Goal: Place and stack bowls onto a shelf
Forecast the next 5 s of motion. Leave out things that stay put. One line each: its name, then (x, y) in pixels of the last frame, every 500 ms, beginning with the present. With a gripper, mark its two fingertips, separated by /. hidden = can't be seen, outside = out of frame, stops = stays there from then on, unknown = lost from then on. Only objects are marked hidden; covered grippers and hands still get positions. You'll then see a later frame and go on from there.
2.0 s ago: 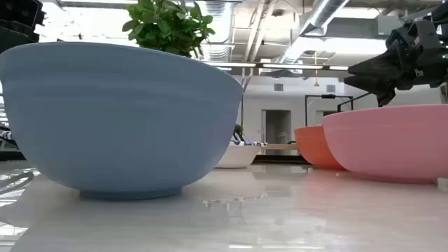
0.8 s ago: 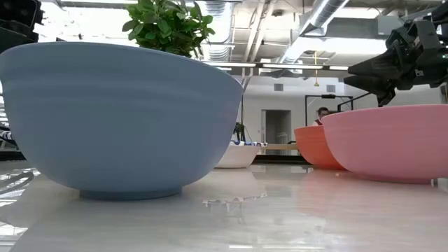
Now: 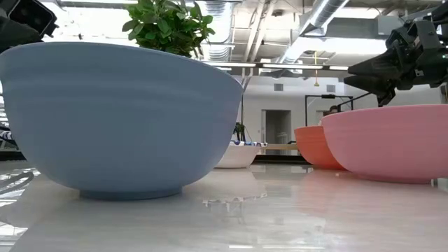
robot's left gripper: (81, 65)/(36, 35) (90, 64)/(49, 41) (108, 52)/(87, 23) (114, 71)/(112, 49) (115, 54)/(106, 25) (108, 5)/outside (117, 10)/outside (120, 21)/outside (120, 22)/outside (121, 24)/outside (120, 26)/(118, 2)
robot's right gripper: (347, 75)/(344, 84) (347, 75)/(344, 84) (347, 75)/(344, 84) (346, 63)/(343, 76) (350, 29)/(344, 45) outside/(345, 1) (325, 34)/(328, 45) (319, 97)/(323, 101) (319, 127)/(322, 128) (335, 108)/(339, 112) (410, 112)/(422, 110)

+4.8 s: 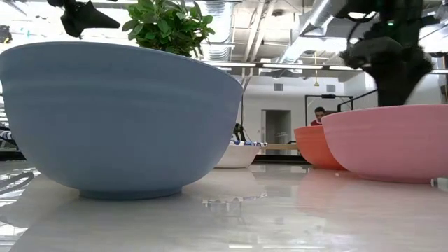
orange bowl: (337, 146) (337, 146) (337, 146) (336, 146) (336, 146) (336, 146) (328, 127) (327, 119) (326, 111) (323, 124) (326, 129)
robot's left gripper: (120, 26)/(118, 2) (120, 26)/(119, 3) (119, 28)/(119, 6) (119, 28)/(119, 7) (119, 29)/(119, 7) (118, 30)/(118, 10) (118, 31)/(119, 11) (116, 34)/(118, 15) (115, 37)/(116, 18) (114, 39)/(117, 22) (113, 40)/(116, 24)
robot's right gripper: (390, 112)/(400, 112) (360, 106)/(367, 109) (316, 116)/(323, 119) (314, 131)/(320, 132) (296, 105)/(303, 110) (306, 146)/(313, 145) (310, 122)/(310, 122) (312, 90)/(312, 90) (313, 104)/(314, 103) (314, 130)/(314, 130) (319, 128)/(319, 128)

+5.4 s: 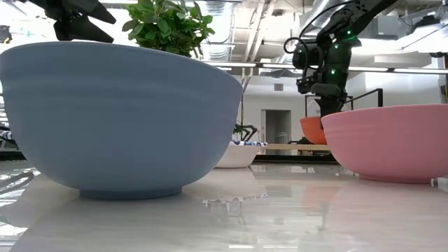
pink bowl: (394, 143) (394, 143) (394, 143) (394, 143) (392, 143) (370, 123) (319, 81) (313, 101) (319, 113) (324, 118) (326, 120)
robot's right gripper: (324, 130)/(325, 130) (317, 114)/(320, 114) (322, 80)/(322, 86) (364, 114)/(358, 119) (367, 139)/(364, 140) (350, 115)/(350, 115) (321, 69)/(322, 69) (329, 98)/(330, 99) (334, 106)/(334, 106) (334, 106)/(338, 106) (321, 93)/(329, 93)

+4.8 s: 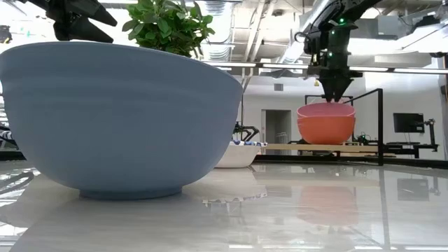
white paper bowl with blue pattern: (219, 153) (219, 153) (219, 153) (219, 153) (219, 153) (219, 153) (219, 153) (219, 153) (225, 153) (232, 153) (232, 153)
robot's right gripper: (329, 102)/(337, 102) (323, 98)/(323, 98) (321, 109)/(321, 109) (302, 94)/(303, 95) (237, 35)/(236, 37) (159, 45)/(160, 45) (142, 113)/(145, 108) (149, 123)/(151, 119) (152, 137)/(153, 133) (151, 128)/(151, 128) (168, 71)/(167, 71)

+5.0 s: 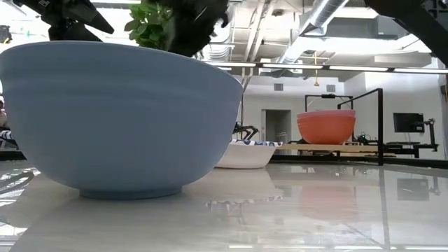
teal bowl: hidden (261, 62) (308, 81) (321, 99) (323, 111) stops
blue bowl: (121, 118) (121, 118) (121, 118) (121, 118) (121, 118) (121, 118) (121, 118) (121, 118) (121, 118) (132, 112) (186, 71)
robot's right gripper: (168, 71)/(167, 71) (260, 60)/(260, 60) (309, 77)/(309, 77) (304, 101)/(304, 101) (305, 107)/(306, 108) (298, 99)/(304, 100) (266, 50)/(270, 60) (216, 41)/(218, 60) (192, 97)/(197, 115) (199, 104)/(201, 113) (214, 117)/(214, 118)

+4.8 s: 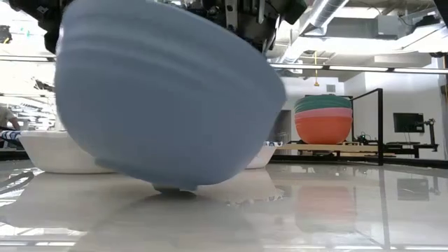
blue bowl: (165, 94) (217, 36) (272, 59) (290, 75) (309, 92) (322, 106) (319, 107) stops
robot's right gripper: (204, 113)/(204, 113) (227, 71)/(227, 72) (280, 59)/(280, 59) (308, 77)/(308, 78) (333, 85)/(333, 85) (334, 92)/(337, 93) (329, 88)/(332, 88) (329, 89)/(330, 90) (330, 90)/(330, 90) (342, 77)/(343, 81) (440, 99)/(418, 106)

